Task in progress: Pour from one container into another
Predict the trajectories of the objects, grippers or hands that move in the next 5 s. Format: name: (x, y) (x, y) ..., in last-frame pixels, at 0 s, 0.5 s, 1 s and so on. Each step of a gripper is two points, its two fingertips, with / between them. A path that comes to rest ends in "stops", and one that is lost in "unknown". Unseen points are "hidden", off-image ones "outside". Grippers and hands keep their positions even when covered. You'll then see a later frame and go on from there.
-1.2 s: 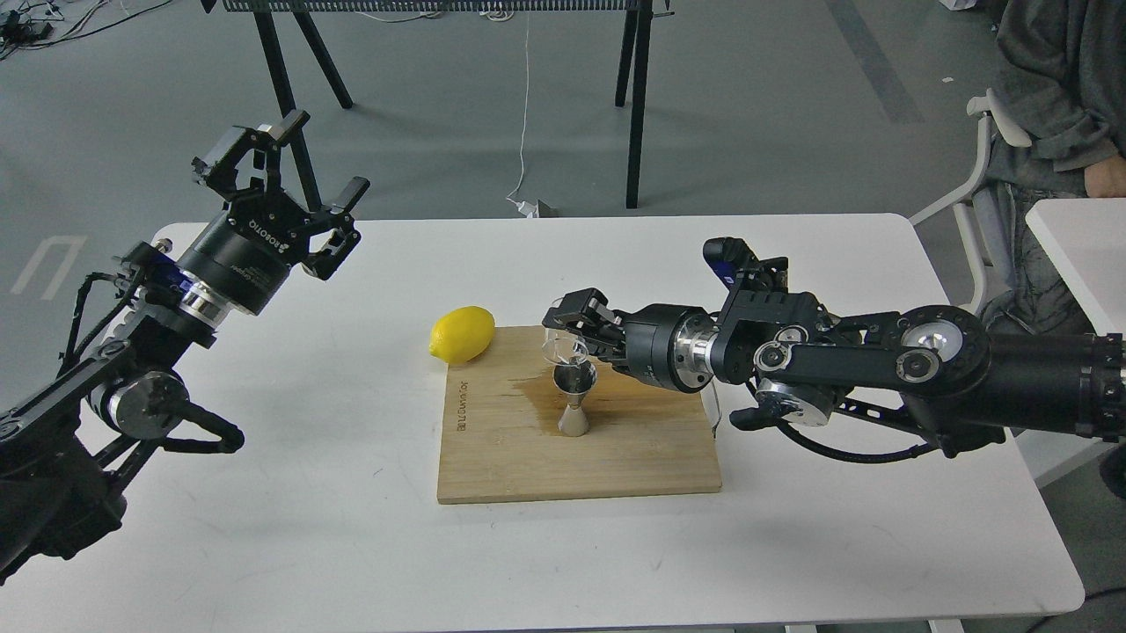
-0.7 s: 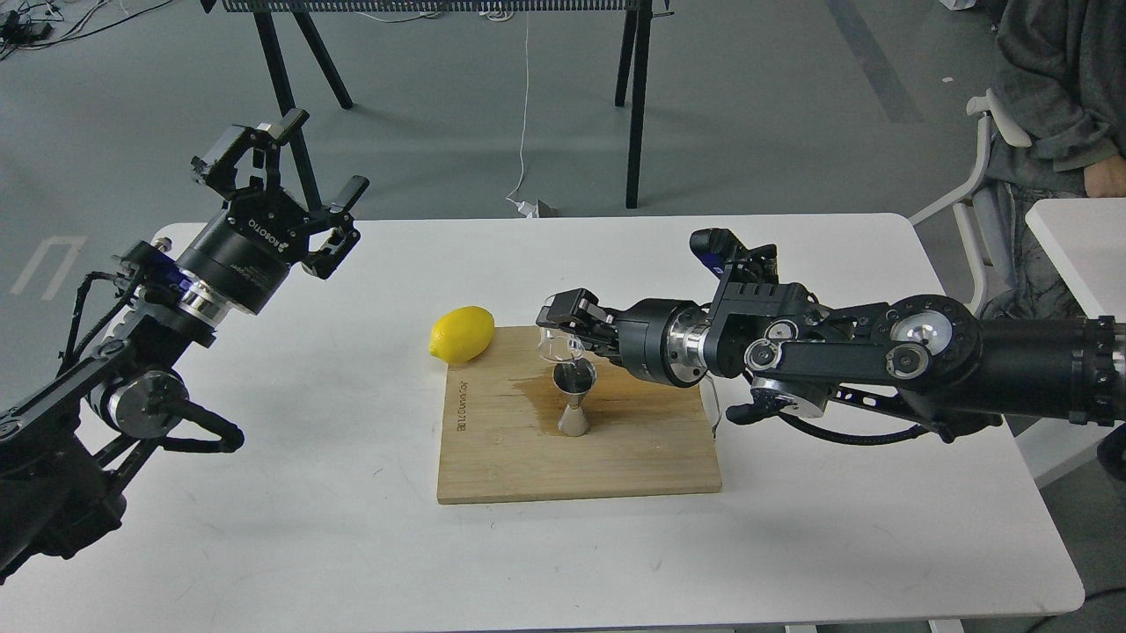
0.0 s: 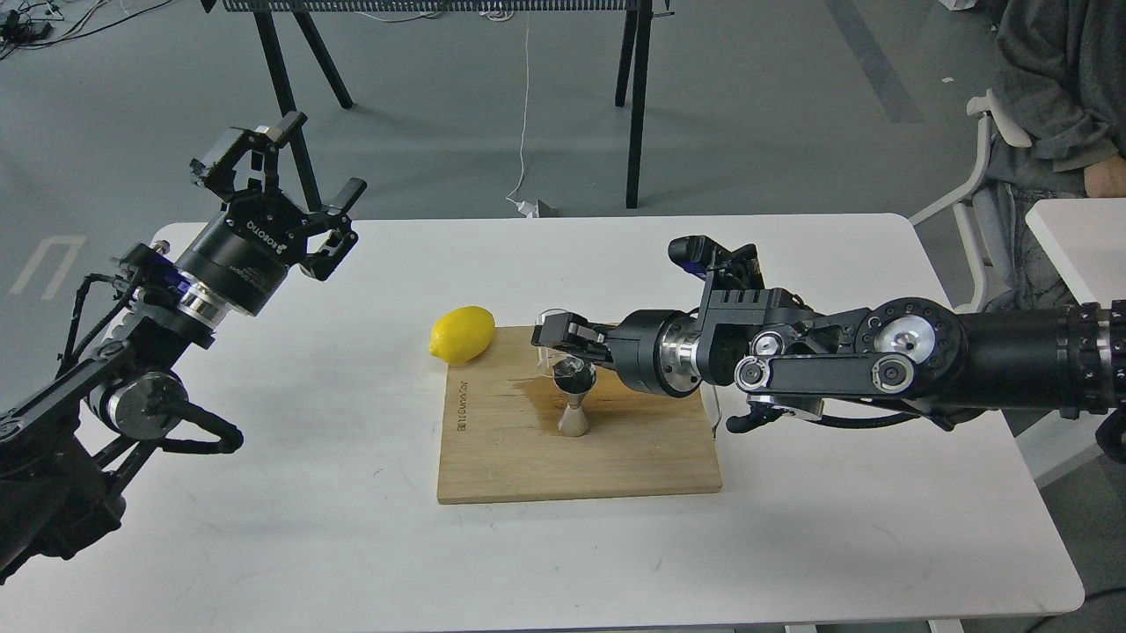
small clear glass cup: (558, 339) (565, 323) (609, 291) (712, 279) (824, 329) (909, 374) (889, 376) (870, 376) (860, 382) (858, 387) (855, 391)
robot's right gripper: (537, 338)/(563, 349) (541, 336)/(568, 345) (584, 259)/(600, 285) (717, 247)/(705, 280) (878, 310)/(846, 330) (927, 360)/(893, 369) (908, 364)/(875, 371) (889, 363)/(854, 370) (881, 371)/(846, 378) (877, 378)/(836, 388) (889, 376)/(823, 391)

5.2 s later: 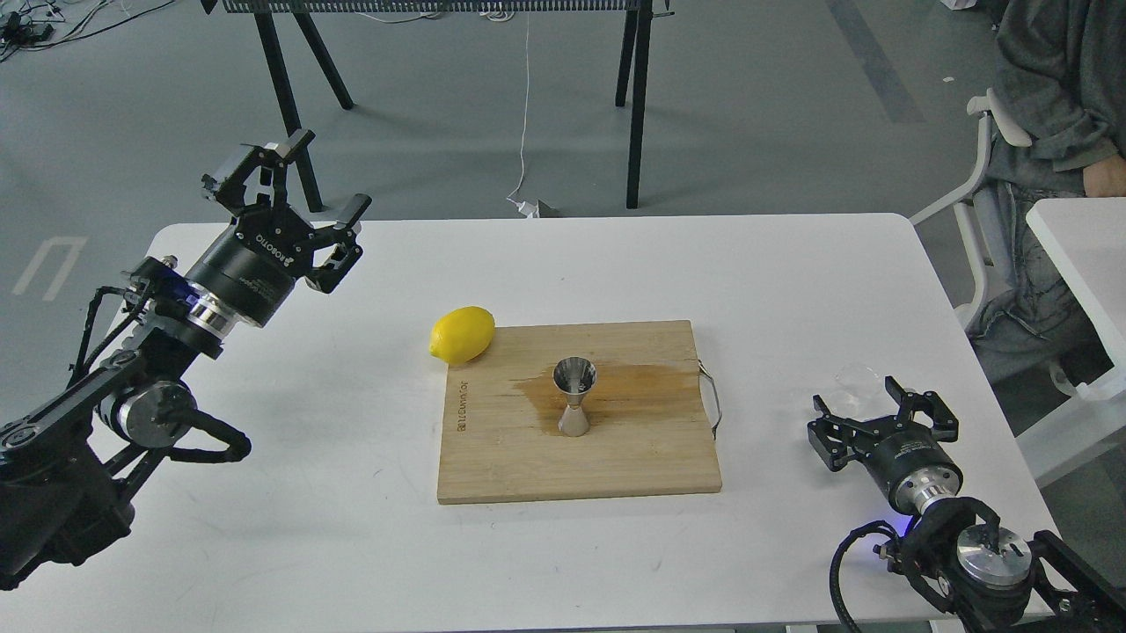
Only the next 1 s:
robot's left gripper: (309, 137)/(361, 195) (305, 138)/(357, 196) (282, 163)/(334, 219)
robot's right gripper: (889, 379)/(822, 394) (915, 411)/(844, 431) (991, 290)/(901, 320)

